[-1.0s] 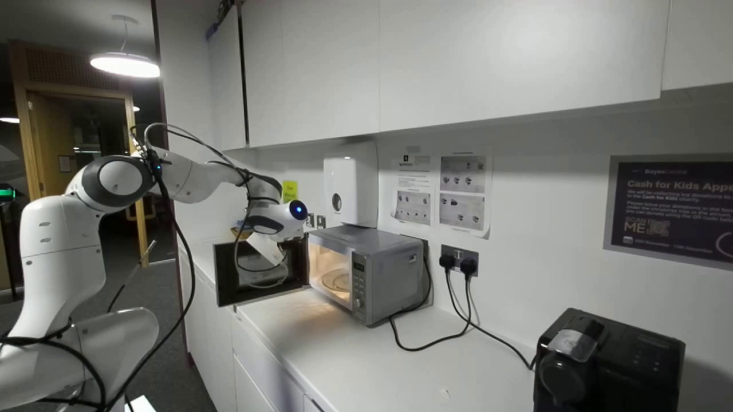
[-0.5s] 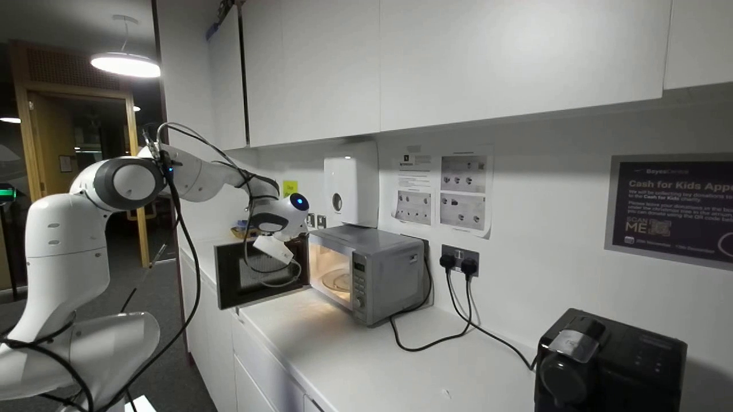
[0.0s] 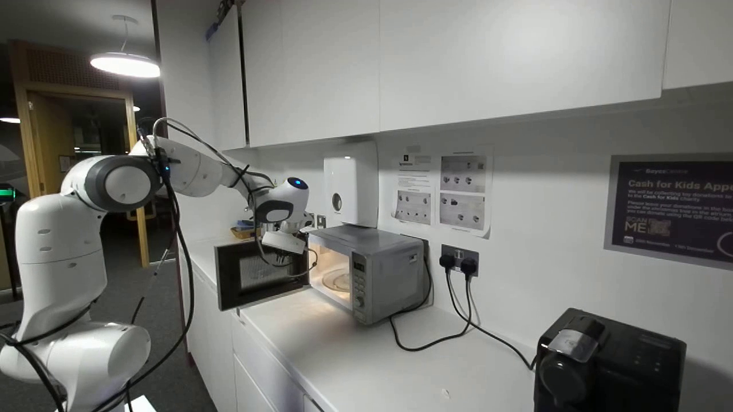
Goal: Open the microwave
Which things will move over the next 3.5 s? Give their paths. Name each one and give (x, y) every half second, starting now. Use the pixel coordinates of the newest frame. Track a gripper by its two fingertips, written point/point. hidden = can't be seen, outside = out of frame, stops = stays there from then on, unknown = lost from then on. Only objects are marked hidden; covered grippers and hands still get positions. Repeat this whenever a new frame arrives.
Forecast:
gripper: (280, 263)/(280, 263) (283, 261)/(282, 261) (290, 252)/(290, 252) (292, 249)/(292, 249) (289, 237)/(287, 237) (293, 229)/(279, 227) stops

